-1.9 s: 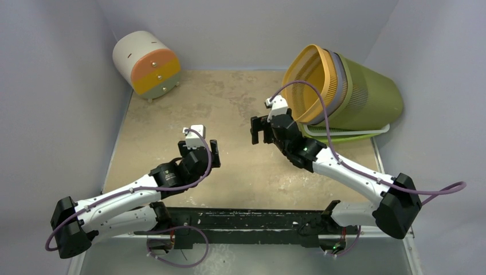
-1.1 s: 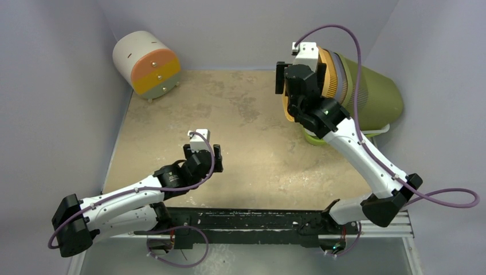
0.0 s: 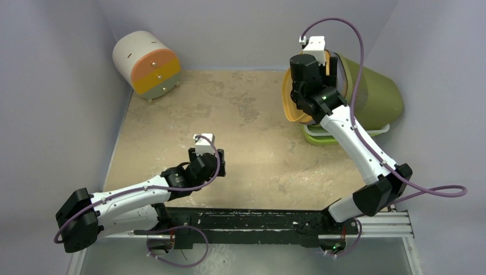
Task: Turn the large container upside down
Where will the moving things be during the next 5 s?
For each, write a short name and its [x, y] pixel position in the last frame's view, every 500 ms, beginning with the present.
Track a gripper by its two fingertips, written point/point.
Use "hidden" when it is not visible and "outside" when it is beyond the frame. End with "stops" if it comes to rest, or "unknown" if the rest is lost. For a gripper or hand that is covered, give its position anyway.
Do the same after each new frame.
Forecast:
yellow slatted basket: [327, 87] [327, 87] [324, 84] [311, 84] [292, 81] [302, 69] [290, 57] [265, 46] [251, 60] [224, 96] [207, 113]
gray slatted basket: [340, 90] [340, 90] [337, 87] [327, 87] [314, 88] [328, 84] [329, 83] [316, 85] stops
olive green slatted basket: [357, 93] [357, 93] [355, 92] [344, 93] [331, 93] [340, 92] stops
nested white and lime green trays: [342, 116] [342, 116] [342, 116] [340, 115] [331, 110] stops
robot's left gripper: [206, 160]/[223, 162] [205, 162]/[222, 163] [204, 163]/[220, 164] [203, 164]/[220, 165] [202, 165]/[219, 166] [204, 166]/[220, 167] [204, 166]/[219, 167] [196, 153]/[213, 153] [161, 134]/[178, 127] [145, 128]/[161, 121] [152, 126]/[169, 121]
robot's right gripper: [310, 74]/[333, 75] [314, 74]/[333, 75] [330, 75]/[330, 75] [323, 73]/[324, 73] [312, 67]/[313, 67] [329, 59]/[329, 59] [336, 37]/[337, 37] [324, 29]/[325, 29] [298, 37]/[299, 37] [257, 69]/[258, 69] [239, 89]/[247, 86]

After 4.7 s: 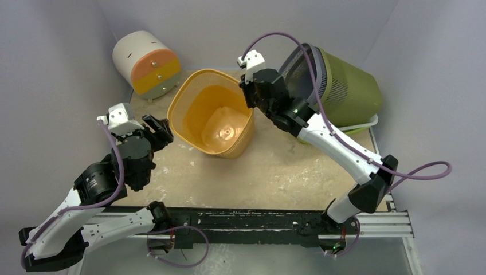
yellow slatted basket: [212, 113] [209, 112] [214, 109] [214, 108] [212, 106] [210, 103] [209, 103] [208, 103] [205, 105] [216, 112] [236, 121]
robot's left gripper: [149, 125]/[165, 119] [162, 125]/[180, 122] [196, 113]/[214, 119] [247, 112]/[259, 127] [247, 105]/[260, 116] [247, 89]/[261, 98] [238, 88]/[249, 93] [239, 91]/[250, 97] [247, 94]/[247, 95] [233, 95]/[234, 96] [225, 99]/[226, 99]
robot's right gripper: [246, 88]/[246, 87] [233, 89]/[253, 83] [262, 72]/[289, 69] [293, 72]/[322, 73] [299, 78]/[327, 80] [299, 80]/[328, 81] [298, 80]/[326, 81] [301, 79]/[329, 81] [308, 81]/[336, 85] [320, 86]/[348, 92] [325, 86]/[353, 93]

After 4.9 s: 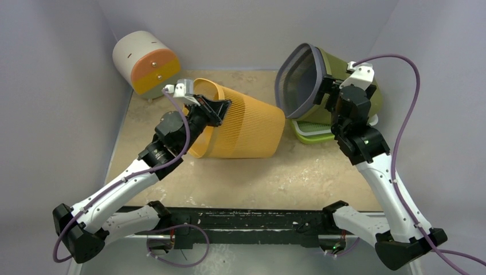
yellow slatted basket: [235, 120] [239, 127] [233, 132] [236, 129] [250, 128] [251, 127] [239, 119] [235, 132] stops
gray slatted basket: [314, 84] [314, 84] [314, 84] [315, 85] [320, 88] [323, 89] stops
olive green slatted basket: [340, 90] [340, 90] [340, 90] [341, 90] [347, 91] stops
robot's left gripper: [228, 99]/[229, 99] [213, 107]/[214, 107] [195, 111]/[195, 111] [193, 104]/[193, 103] [211, 106]/[211, 106] [208, 116]/[208, 116] [198, 120]/[198, 120] [203, 142]/[203, 136] [200, 139]/[202, 132] [171, 119]/[181, 110] [167, 123]/[179, 115]
robot's right gripper: [324, 86]/[352, 93] [328, 86]/[356, 93] [324, 88]/[352, 93] [320, 87]/[347, 92] [318, 86]/[345, 91] [319, 85]/[346, 90] [313, 89]/[339, 93] [309, 90]/[335, 93] [307, 91]/[334, 93] [283, 114]/[308, 108] [276, 149]/[297, 139]

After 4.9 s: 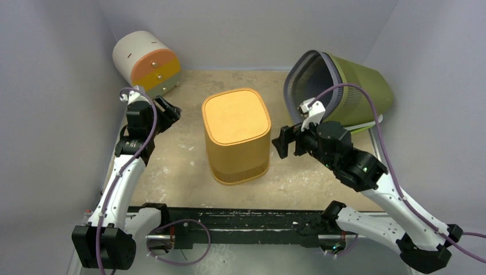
yellow slatted basket: [236, 135] [229, 124] [222, 111] [215, 92] [208, 71] [204, 64] stops
robot's left gripper: [167, 118]/[179, 110] [166, 124]/[179, 116] [167, 132]/[179, 124] [169, 139]/[181, 131] [170, 143]/[183, 136] [171, 145]/[183, 137] [174, 144]/[186, 137] [224, 128]/[239, 127] [260, 121]/[274, 124] [243, 144]/[257, 146] [238, 151]/[251, 154]
robot's right gripper: [274, 139]/[297, 129] [266, 159]/[286, 148] [245, 147]/[264, 139] [221, 110]/[242, 106] [225, 83]/[246, 81] [220, 81]/[240, 77] [235, 91]/[256, 86] [273, 63]/[302, 63] [312, 63]/[341, 68] [321, 71]/[345, 73] [325, 75]/[340, 76]

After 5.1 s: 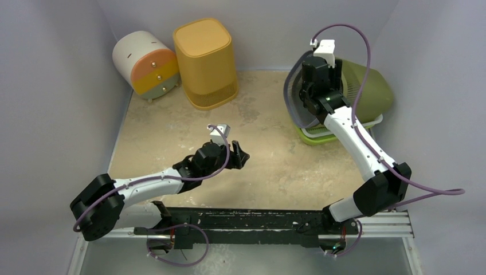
gray slatted basket: [323, 89] [317, 78] [288, 77] [298, 72] [331, 45] [316, 43] [310, 43] [277, 59] [245, 107] [240, 125] [242, 126]
olive green slatted basket: [350, 91] [343, 83] [312, 85] [326, 81] [351, 72] [340, 79] [327, 83] [321, 80] stops
nested white and lime green trays: [336, 112] [333, 110] [325, 106] [319, 105] stops
robot's left gripper: [236, 153]/[248, 155] [231, 156]/[243, 158] [230, 157]/[243, 158] [228, 159]/[240, 160] [228, 159]/[240, 161] [225, 151]/[238, 152] [215, 142]/[229, 142] [162, 119]/[177, 114] [147, 121]/[163, 115] [158, 119]/[175, 115] [201, 114]/[218, 117]
robot's right gripper: [326, 76]/[339, 77] [338, 79]/[338, 79] [320, 69]/[321, 69] [333, 62]/[333, 62] [374, 52]/[375, 52] [366, 40]/[367, 40] [370, 35]/[371, 35] [333, 39]/[334, 39] [278, 86]/[279, 86] [271, 105]/[279, 103] [276, 96]/[300, 91]

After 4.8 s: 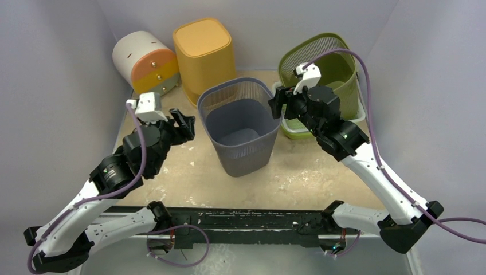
gray slatted basket: [240, 126] [244, 127] [246, 128] [247, 130] [246, 129] [239, 125] [243, 130] [280, 154] [288, 163] [285, 158] [287, 156]
robot's left gripper: [175, 119]/[192, 117] [239, 112]/[253, 118] [272, 124]/[284, 134] [269, 124]/[282, 136] [275, 133]/[287, 145] [271, 133]/[273, 135] [267, 136]/[268, 137] [270, 140]/[271, 141] [267, 152]/[267, 152] [249, 153]/[249, 153] [259, 144]/[259, 144]
robot's right gripper: [270, 100]/[290, 95] [288, 91]/[316, 91] [309, 81]/[337, 86] [312, 81]/[340, 86] [315, 81]/[343, 87] [318, 85]/[346, 91] [318, 79]/[348, 84] stops

